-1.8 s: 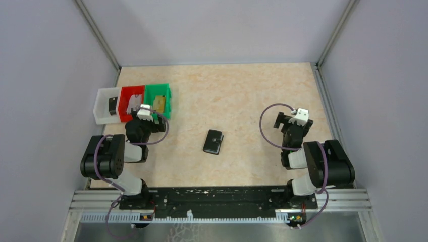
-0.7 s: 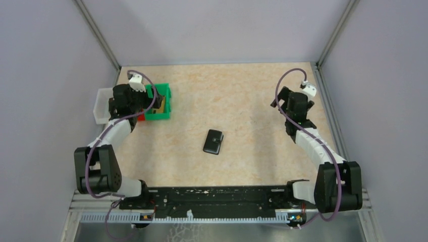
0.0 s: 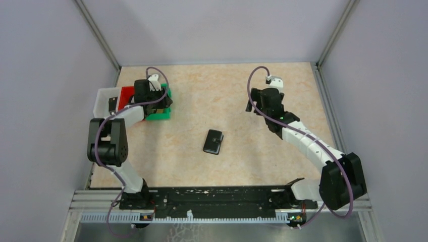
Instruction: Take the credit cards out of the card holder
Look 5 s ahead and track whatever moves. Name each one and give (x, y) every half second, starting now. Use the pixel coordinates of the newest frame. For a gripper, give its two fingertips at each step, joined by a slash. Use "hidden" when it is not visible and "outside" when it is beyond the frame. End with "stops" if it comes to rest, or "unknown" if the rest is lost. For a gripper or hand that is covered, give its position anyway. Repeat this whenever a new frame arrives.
white, red and green three-bin tray: (132, 104) (152, 103) (170, 102) (172, 103) (169, 102) (182, 104) (195, 105) (208, 105) (211, 104) stops
robot's left gripper: (166, 101)/(172, 101) (180, 102)/(184, 102) (200, 113)/(212, 112) (168, 93)/(180, 92) (146, 103)/(161, 103) (145, 105)/(160, 105) (147, 108)/(159, 108) (153, 109)/(163, 111) (160, 114)/(171, 117) (158, 111)/(171, 116) (154, 111)/(169, 115)
robot's right gripper: (249, 103)/(266, 106) (245, 104)/(261, 106) (238, 103)/(254, 104) (212, 100)/(225, 100) (197, 114)/(207, 112) (202, 112)/(208, 111) (221, 106)/(223, 106) (245, 107)/(247, 107) (247, 104)/(255, 104) (210, 117)/(231, 114) (205, 144)/(224, 139)

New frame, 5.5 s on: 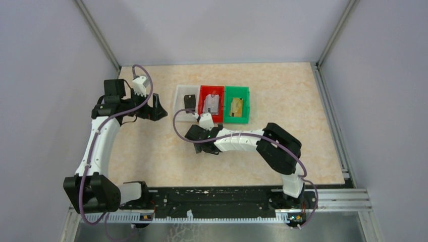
black card holder: (213, 142) (206, 139) (198, 135) (190, 132) (184, 129) (182, 127) (180, 132) (177, 136) (178, 134) stops
robot's left gripper: (152, 108)/(167, 113) (157, 113)/(170, 118) (169, 120)/(178, 121) (179, 120)/(186, 119) (183, 121)/(186, 120) (184, 120)/(186, 120) (182, 126)/(183, 129) (179, 131)/(178, 137) (179, 129)/(177, 135) (180, 126)/(177, 141) (180, 136)/(178, 143)
robot's right gripper: (203, 146)/(220, 141) (208, 147)/(222, 144) (197, 134)/(212, 130) (179, 129)/(194, 123) (175, 131)/(189, 123) (176, 130)/(193, 121) (184, 122)/(198, 114) (180, 130)/(189, 121) (179, 133)/(182, 129) (182, 128)/(184, 125) (182, 128)/(184, 124)

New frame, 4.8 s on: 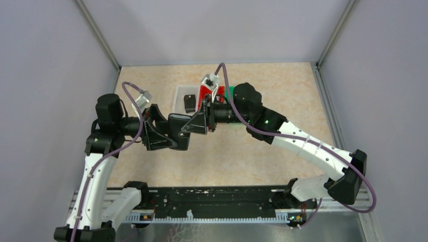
black card holder: (179, 132) (180, 129) (177, 115) (175, 114) (175, 114) (175, 114) (175, 114) (175, 114) (176, 115) (178, 123) (180, 130)
robot's left gripper: (180, 132)/(177, 144) (180, 134)/(180, 139) (175, 120)/(179, 124) (173, 118)/(177, 122) (173, 118)/(177, 122) (173, 119)/(177, 122) (173, 119)/(177, 122) (171, 118)/(176, 121) (173, 119)/(177, 123) (179, 128)/(181, 132) (179, 136)/(178, 141)
robot's right gripper: (183, 128)/(185, 124) (177, 121)/(186, 113) (179, 107)/(195, 104) (173, 110)/(183, 108) (178, 113)/(186, 111) (177, 114)/(184, 113) (178, 114)/(181, 114) (180, 112)/(180, 112) (194, 114)/(195, 114) (192, 116)/(208, 112) (190, 129)/(200, 118)

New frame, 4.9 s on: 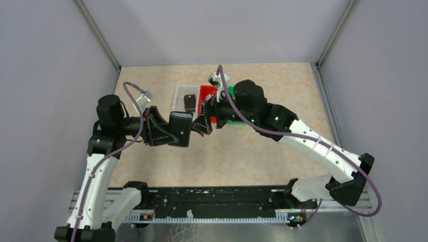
black card holder: (180, 129) (180, 134) (186, 137) (193, 152) (191, 153) (189, 153) (189, 154) (191, 157) (189, 159) (176, 161) (177, 161)
robot's left gripper: (180, 134)/(179, 140) (179, 139)/(176, 145) (174, 116)/(181, 131) (178, 129)/(180, 145) (175, 131)/(177, 155) (177, 137)/(175, 162) (175, 139)/(173, 167) (175, 135)/(174, 155) (177, 131)/(176, 153) (178, 134)/(176, 160) (178, 142)/(177, 152)
robot's right gripper: (191, 126)/(202, 115) (188, 139)/(191, 133) (188, 141)/(188, 141) (187, 141)/(187, 141) (188, 144)/(188, 144) (180, 151)/(180, 151) (188, 142)/(188, 142) (195, 145)/(195, 145) (187, 152)/(187, 152) (173, 158)/(173, 158) (172, 159)/(172, 159)

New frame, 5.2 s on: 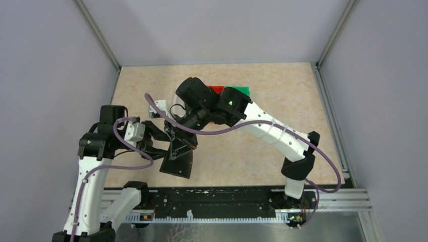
black card holder: (177, 162) (174, 163) (170, 162) (173, 164) (175, 161) (178, 154) (179, 142) (179, 135) (179, 132) (178, 135) (178, 138)
robot's left gripper: (178, 141)/(176, 154) (177, 137)/(174, 163) (177, 143)/(172, 170) (175, 153)/(174, 159) (175, 150)/(174, 158) (175, 152)/(175, 152) (177, 135)/(177, 135) (176, 139)/(176, 139) (175, 133)/(171, 161) (174, 134)/(173, 162) (173, 138)/(174, 152)
robot's right gripper: (172, 158)/(172, 158) (172, 159)/(172, 159) (168, 156)/(168, 156) (166, 153)/(166, 153) (175, 146)/(175, 146) (171, 144)/(174, 122) (191, 140)/(198, 117) (180, 137)/(182, 133) (183, 131)/(183, 131) (181, 135)/(181, 135) (179, 137)/(179, 137)

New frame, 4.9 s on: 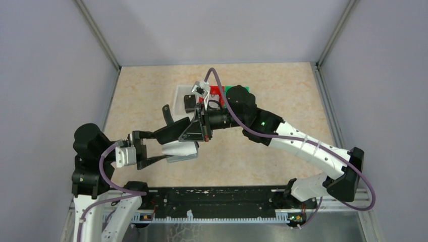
black card holder: (178, 138) (181, 140) (180, 134) (179, 131) (179, 130) (181, 131) (183, 133) (183, 134) (185, 135) (184, 138) (185, 144)
robot's left gripper: (173, 138)/(174, 155) (173, 140)/(173, 140) (175, 136)/(175, 136) (175, 132)/(175, 132) (174, 131)/(174, 132) (175, 132)/(175, 132) (176, 125)/(173, 144) (174, 131)/(175, 148) (175, 135)/(175, 135) (177, 142)/(177, 142) (178, 137)/(175, 150)
robot's right gripper: (179, 137)/(179, 137) (177, 136)/(179, 131) (191, 136)/(194, 124) (196, 146)/(196, 132) (195, 142)/(195, 131) (187, 130)/(187, 126) (185, 127)/(185, 127) (186, 127)/(186, 127) (187, 127)/(187, 126) (181, 134)/(185, 119) (179, 143)/(179, 143)

